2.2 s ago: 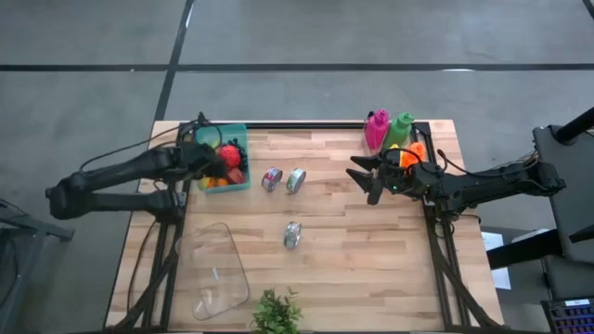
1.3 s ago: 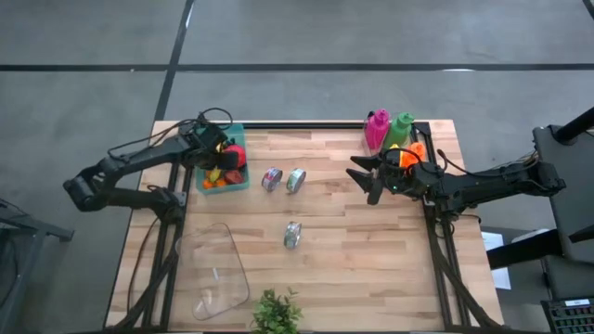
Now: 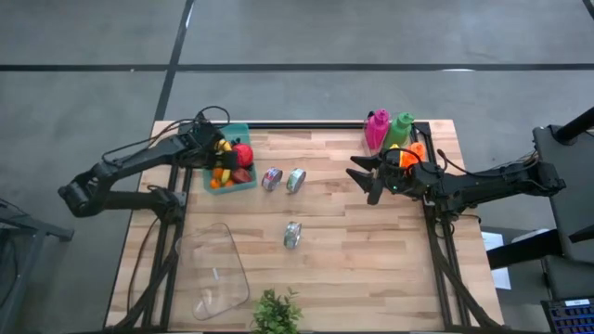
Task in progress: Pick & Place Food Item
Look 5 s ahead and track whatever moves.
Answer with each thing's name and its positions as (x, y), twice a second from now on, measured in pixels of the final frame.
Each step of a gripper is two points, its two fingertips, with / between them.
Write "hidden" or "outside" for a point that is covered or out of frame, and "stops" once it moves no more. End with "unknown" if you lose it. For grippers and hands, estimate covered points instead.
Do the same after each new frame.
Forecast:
robot's left gripper: (214, 163)/(230, 164) (222, 161)/(236, 164) (235, 169)/(247, 180) (244, 176)/(258, 184) (249, 174)/(263, 184) (260, 175)/(275, 184) (265, 171)/(281, 181) (264, 173)/(279, 183) (266, 176)/(281, 185) (270, 177)/(279, 183) (272, 178)/(278, 182)

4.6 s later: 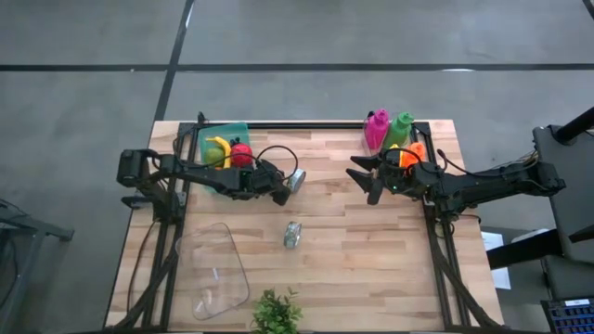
red-labeled tin can: hidden hidden hidden hidden (243, 198) (216, 238) (214, 255) (216, 262) stops
robot's left gripper: (271, 178)/(278, 182) (272, 178)/(278, 182) (272, 178)/(278, 182) (267, 175)/(274, 179) (241, 197)/(248, 200) (213, 233)/(222, 233) (210, 255)/(219, 253) (212, 260)/(221, 258) (211, 259)/(220, 257) (208, 259)/(222, 256) (213, 254)/(226, 251)

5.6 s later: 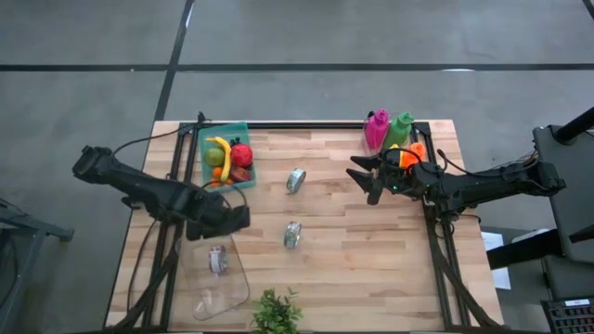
green-labeled tin can: (292, 235) (292, 235) (292, 235) (295, 238) (298, 243) (302, 248) (304, 250) (300, 250) stops
robot's left gripper: (226, 232)/(240, 229) (248, 218)/(261, 219) (275, 219)/(288, 223) (288, 224)/(300, 228) (288, 226)/(300, 230) (288, 225)/(300, 230) (298, 225)/(308, 233) (313, 216)/(311, 231) (318, 236)/(310, 250) (312, 237)/(305, 250) (309, 241)/(302, 254)

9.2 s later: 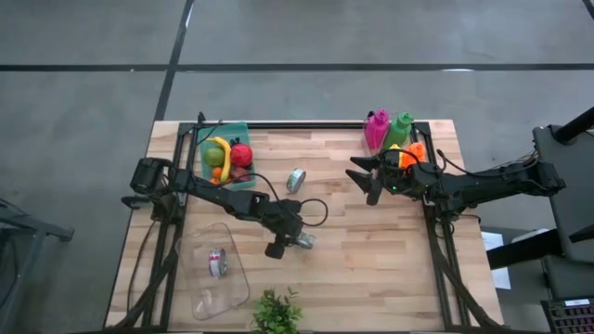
green-labeled tin can: (303, 239) (303, 239) (303, 239) (303, 239) (303, 239) (304, 239) (304, 239) (304, 239) (304, 239) (304, 238) (287, 219)
robot's left gripper: (301, 235)/(298, 244) (301, 235)/(298, 244) (301, 235)/(298, 244) (301, 235)/(298, 244) (302, 235)/(299, 244) (303, 234)/(299, 245) (303, 234)/(299, 244) (303, 234)/(299, 244) (302, 234)/(299, 243) (302, 232)/(299, 241) (283, 215)/(283, 224)

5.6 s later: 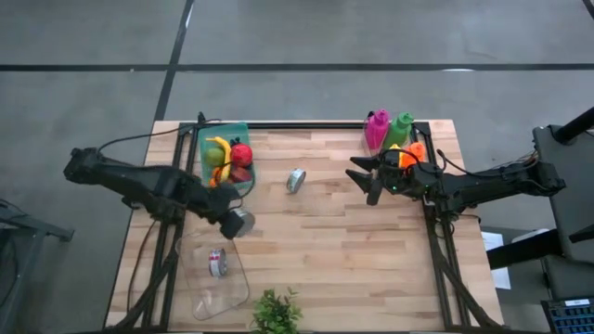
green-labeled tin can: (240, 223) (214, 241) (199, 248) (200, 248) stops
robot's left gripper: (237, 219)/(242, 224) (206, 242)/(215, 244) (194, 242)/(203, 244) (197, 246)/(206, 247) (199, 248)/(208, 249) stops

